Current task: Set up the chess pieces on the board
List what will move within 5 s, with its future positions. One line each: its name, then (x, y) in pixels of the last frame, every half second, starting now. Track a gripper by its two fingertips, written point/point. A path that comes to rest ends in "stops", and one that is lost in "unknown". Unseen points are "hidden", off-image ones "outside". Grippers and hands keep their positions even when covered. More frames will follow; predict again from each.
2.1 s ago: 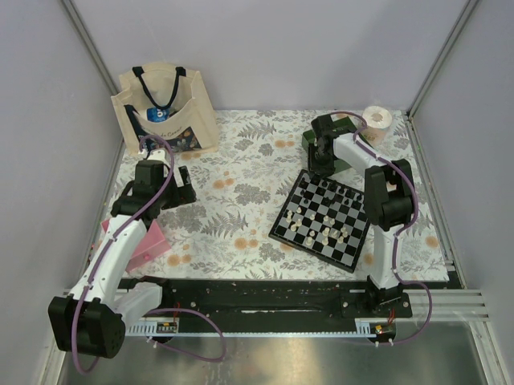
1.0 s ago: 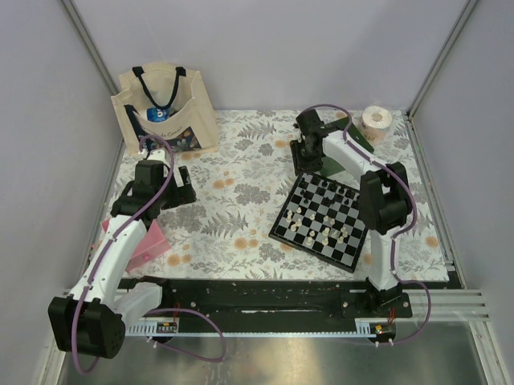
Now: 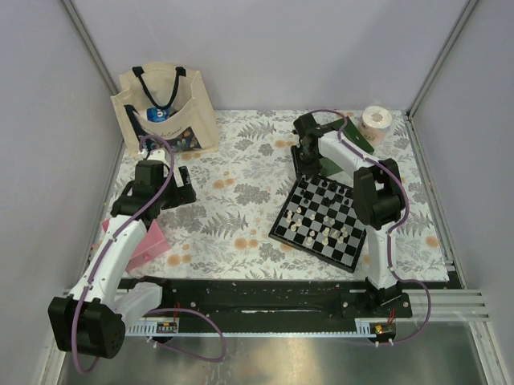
robot's right gripper: (298, 180)/(305, 179) (303, 181)/(304, 181) (304, 173)/(306, 173) (306, 175)/(307, 175) (307, 175)/(308, 175) (305, 175)/(310, 175) (305, 165)/(313, 165) (305, 188)/(314, 187) (299, 191)/(307, 190) stops

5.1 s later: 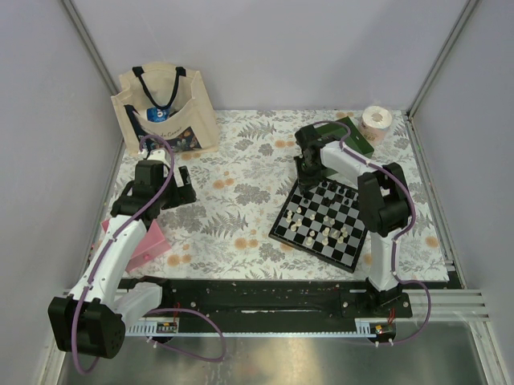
robot's right gripper: (301, 191)/(305, 191) (303, 184)/(305, 184) (303, 183)/(304, 182) (300, 184)/(307, 183) (304, 186)/(313, 186) (305, 196)/(314, 195) (303, 197)/(310, 197) (304, 197)/(309, 197) (304, 197)/(308, 197) (304, 199)/(309, 199) (307, 193)/(308, 193)

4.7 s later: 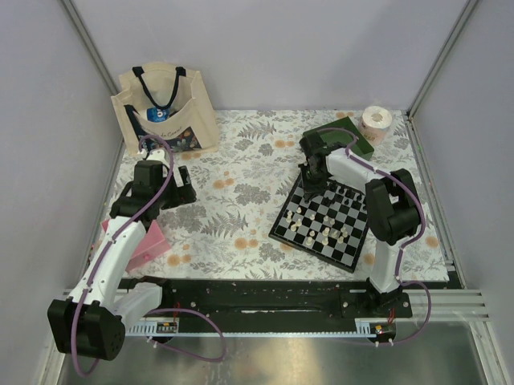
black chess pawn: (306, 201) (305, 185) (309, 186) stops
robot's right gripper: (306, 199)/(307, 199) (306, 183)/(307, 183) (312, 185)/(313, 185) (312, 185)/(313, 185) (311, 186)/(316, 186) (313, 185)/(320, 185) (329, 197)/(336, 198) (334, 194)/(341, 195) (331, 196)/(337, 197) stops

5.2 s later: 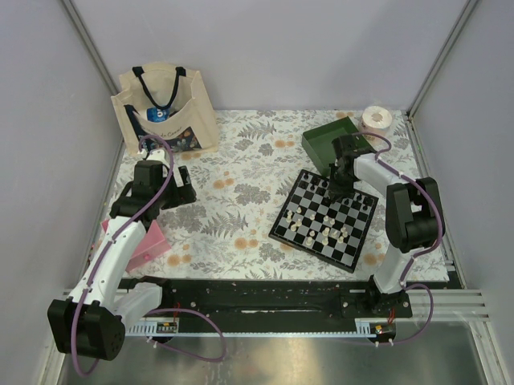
robot's right gripper: (331, 198)/(335, 199) (333, 198)/(335, 199) (340, 197)/(341, 197) (339, 196)/(341, 196) (335, 192)/(343, 194) (325, 192)/(333, 193) (323, 198)/(330, 198) (323, 196)/(329, 197) (324, 197)/(328, 198) (327, 197)/(328, 197) (328, 190)/(329, 190)

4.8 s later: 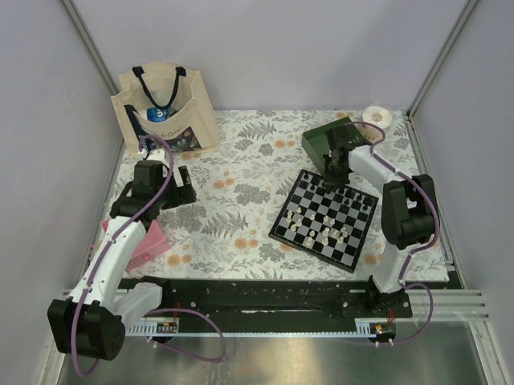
robot's right gripper: (328, 189)/(329, 189) (328, 192)/(329, 192) (329, 193)/(330, 193) (328, 192)/(333, 192) (327, 190)/(337, 191) (337, 206)/(351, 209) (337, 226)/(349, 229) (326, 227)/(338, 229) (323, 227)/(334, 229) (323, 227)/(331, 228) (325, 227)/(328, 228)

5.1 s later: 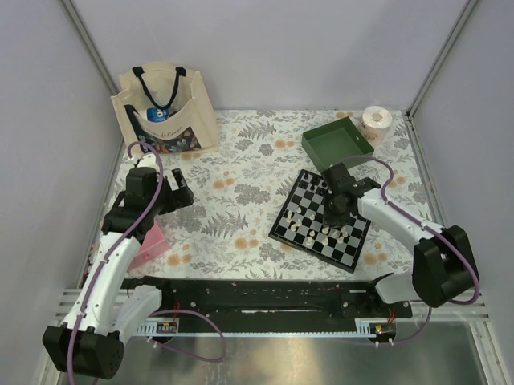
tall white chess piece: (326, 229) (333, 206) (333, 223) (324, 240) (317, 244) stops
robot's right gripper: (325, 225)/(328, 226) (334, 204)/(337, 205) (335, 218)/(338, 218) (322, 238)/(325, 238) (316, 242)/(319, 242) (316, 240)/(319, 240) (317, 241)/(320, 241) (315, 242)/(323, 242) (320, 236)/(331, 236) stops

